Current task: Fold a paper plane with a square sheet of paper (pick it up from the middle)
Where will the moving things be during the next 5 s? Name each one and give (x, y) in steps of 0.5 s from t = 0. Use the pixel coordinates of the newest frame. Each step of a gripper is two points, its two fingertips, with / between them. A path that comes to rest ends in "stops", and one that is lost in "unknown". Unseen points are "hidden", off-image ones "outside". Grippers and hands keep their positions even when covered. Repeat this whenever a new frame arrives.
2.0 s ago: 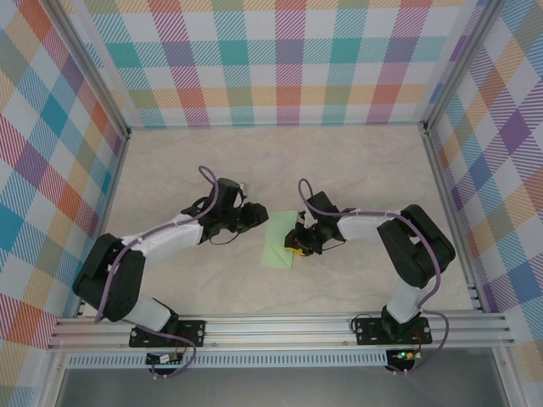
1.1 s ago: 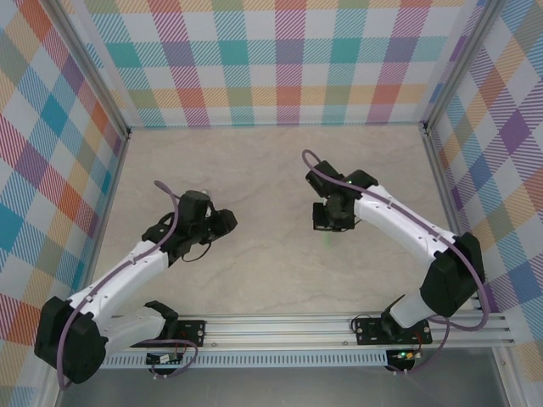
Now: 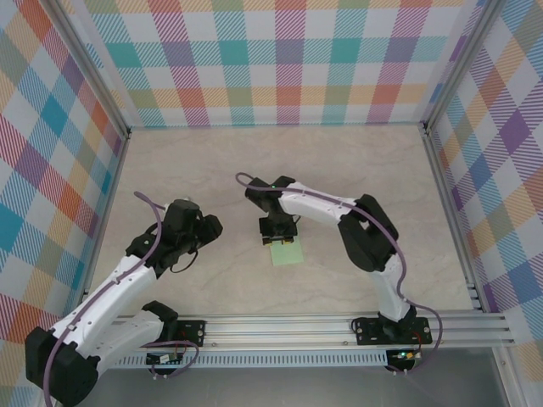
robot's left gripper: (203, 232)/(216, 225) (255, 228)/(262, 225) (270, 226)/(276, 223) (276, 223)/(282, 221) (276, 218)/(282, 216) (277, 229)/(281, 227) (273, 237)/(277, 236) (273, 238)/(277, 237) (273, 238)/(277, 237) (270, 237)/(279, 235) (273, 250)/(287, 259)
robot's right gripper: (271, 243)/(282, 242) (298, 234)/(302, 236) (291, 244)/(294, 245) (290, 250)/(294, 252) (300, 246)/(306, 249) (298, 246)/(306, 250) (296, 247)/(303, 252) (294, 248)/(300, 252) (290, 239)/(295, 243) stops

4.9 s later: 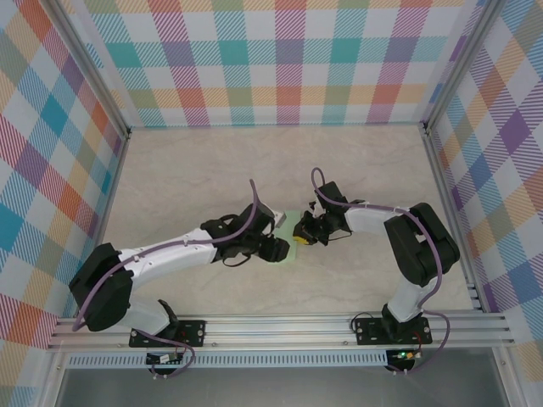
robot's left gripper: (271, 243)/(285, 250) (285, 259)/(297, 272) (284, 255)/(290, 261) (284, 256)/(284, 256) (284, 254)/(284, 254) (281, 250)/(281, 250) (273, 246)/(273, 246) stops
robot's right gripper: (293, 238)/(294, 239) (293, 238)/(295, 240) (293, 239)/(295, 240) (295, 237)/(299, 240) (291, 222)/(293, 223) stops

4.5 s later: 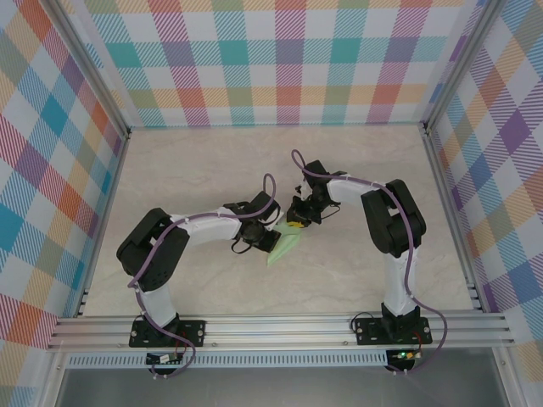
robot's right gripper: (288, 225)/(290, 225) (288, 224)/(291, 225) (293, 233)/(294, 234) (289, 215)/(290, 215) (290, 222)/(291, 223) (290, 222)/(290, 223) (293, 221)/(293, 221) (283, 243)/(283, 243) (282, 245)/(282, 245) (286, 249)/(286, 249) (283, 243)/(283, 243)

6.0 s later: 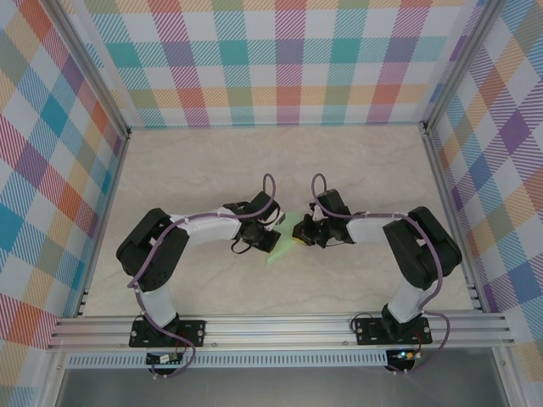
robot's left gripper: (271, 245)/(271, 245) (271, 245)/(271, 245) (271, 244)/(271, 244) (269, 241)/(273, 242) (275, 236)/(279, 237) (280, 254)/(283, 253) (278, 255)/(280, 255) (276, 257)/(277, 257) (272, 258)/(273, 258) (267, 260)/(268, 260) (264, 256)/(266, 256)

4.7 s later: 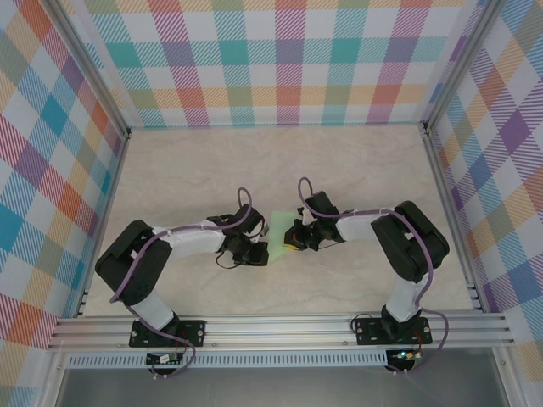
robot's left gripper: (263, 262)/(265, 262) (273, 252)/(276, 252) (271, 261)/(273, 261) (268, 261)/(270, 261) (264, 263)/(266, 263) (265, 249)/(269, 248) (270, 254)/(272, 253) (270, 253)/(271, 253) (269, 253)/(272, 252) (264, 247)/(268, 246) (262, 253)/(265, 252)
robot's right gripper: (285, 244)/(285, 244) (285, 244)/(285, 244) (285, 244)/(285, 244) (285, 244)/(285, 244) (285, 244)/(285, 244) (284, 244)/(285, 244) (284, 243)/(285, 244) (283, 239)/(283, 240) (277, 249)/(277, 249) (276, 248)/(277, 248) (272, 237)/(273, 237)

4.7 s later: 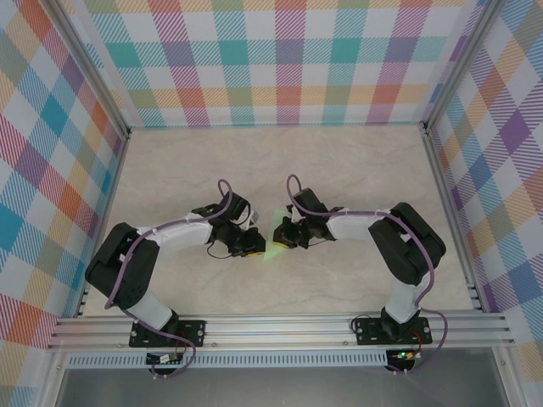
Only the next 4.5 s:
robot's left gripper: (261, 252)/(264, 251) (263, 254)/(267, 253) (273, 252)/(277, 251) (271, 256)/(274, 255) (271, 255)/(272, 255) (271, 255)/(272, 255) (271, 255)/(271, 255) (271, 255)/(271, 255) (271, 255)/(272, 255) (273, 250)/(275, 249)
robot's right gripper: (274, 242)/(275, 242) (274, 240)/(274, 240) (274, 240)/(275, 240) (274, 240)/(275, 240) (277, 243)/(277, 243) (276, 249)/(276, 249) (285, 243)/(285, 243) (296, 236)/(296, 236) (282, 239)/(282, 239) (283, 242)/(283, 242)

